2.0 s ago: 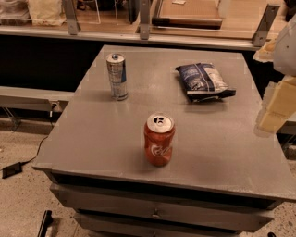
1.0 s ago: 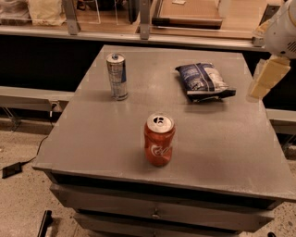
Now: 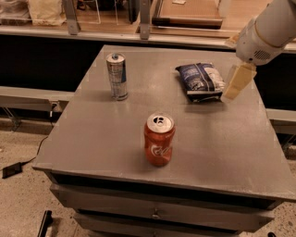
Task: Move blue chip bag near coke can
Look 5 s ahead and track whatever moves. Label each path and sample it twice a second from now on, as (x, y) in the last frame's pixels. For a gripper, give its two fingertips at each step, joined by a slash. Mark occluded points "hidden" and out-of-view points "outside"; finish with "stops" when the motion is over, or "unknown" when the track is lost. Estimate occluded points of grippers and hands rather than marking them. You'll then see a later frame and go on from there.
robot gripper: (225, 100)/(226, 43) (215, 105)/(217, 53) (212, 102)/(214, 60) (211, 98)/(210, 69) (211, 109)/(208, 67) (213, 112)/(209, 67) (209, 102)/(206, 76) (208, 98)/(206, 76) (208, 94)/(205, 75) stops

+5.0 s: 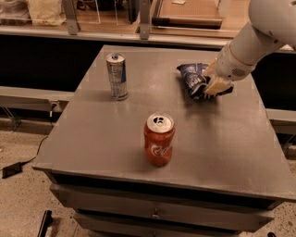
blue chip bag: (203, 81) (208, 79) (221, 70) (222, 73) (223, 79) (225, 89) (223, 95) (210, 106) (200, 112) (195, 118) (196, 127)
robot gripper: (206, 92)/(204, 75) (214, 87)/(211, 70) (238, 71)/(233, 58) (240, 72)/(233, 59) (243, 79)/(237, 66) (248, 93)/(242, 78) (247, 99)/(239, 85) (235, 112)/(226, 97) (225, 119)/(216, 104) (218, 127)/(210, 106) (216, 140)/(207, 102)

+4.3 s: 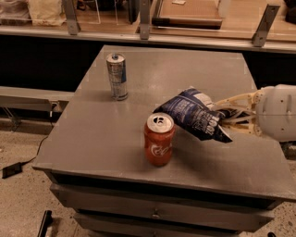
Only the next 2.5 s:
blue chip bag: (194, 115) (196, 124) (197, 132) (198, 138) stops
robot gripper: (219, 123)/(211, 107) (216, 136)/(208, 104) (214, 149)/(205, 100) (216, 163)/(207, 89) (222, 168)/(210, 78) (245, 143)/(232, 47)

